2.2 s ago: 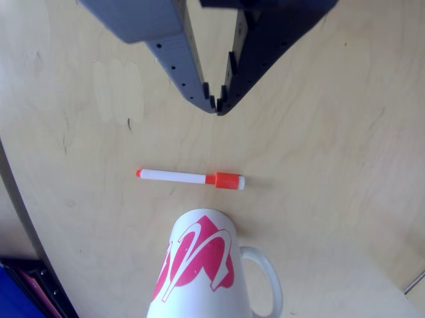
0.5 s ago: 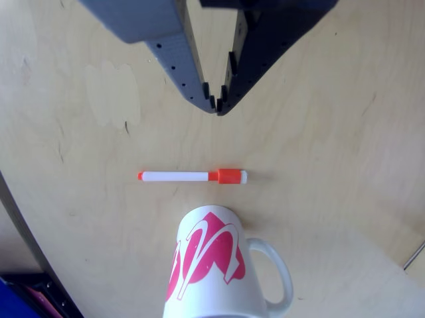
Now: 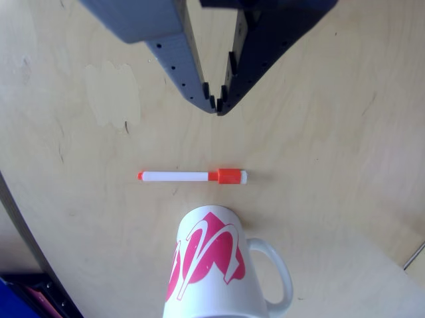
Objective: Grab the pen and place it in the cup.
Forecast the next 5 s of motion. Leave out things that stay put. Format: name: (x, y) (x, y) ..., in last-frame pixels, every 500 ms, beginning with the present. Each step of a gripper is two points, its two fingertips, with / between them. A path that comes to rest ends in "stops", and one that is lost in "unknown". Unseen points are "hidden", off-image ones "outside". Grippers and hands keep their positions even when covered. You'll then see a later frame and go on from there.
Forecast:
white marker pen with red cap: (193, 176) (192, 166) (194, 136) (195, 116) (192, 116) (189, 115) (192, 120) (197, 126) (206, 126) (208, 125) (207, 122)
grey and black robot gripper: (214, 113)/(219, 115) (214, 113)/(219, 115) (200, 115)/(219, 115) (189, 117)/(219, 115) stops

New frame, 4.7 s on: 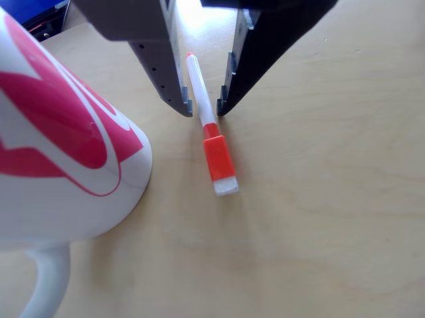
grey and black robot gripper: (191, 117)/(219, 115) (191, 117)/(219, 115) (199, 116)/(220, 115) stops

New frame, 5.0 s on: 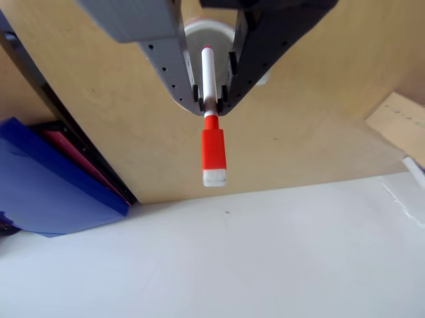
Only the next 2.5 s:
white marker pen with red cap: (212, 117) (212, 117) (212, 117) (203, 82) (198, 75) (195, 76)
grey and black robot gripper: (202, 115)/(220, 115) (202, 115)/(220, 115) (202, 115)/(220, 115) (187, 116)/(219, 115) (181, 117)/(219, 115) (179, 117)/(219, 115)

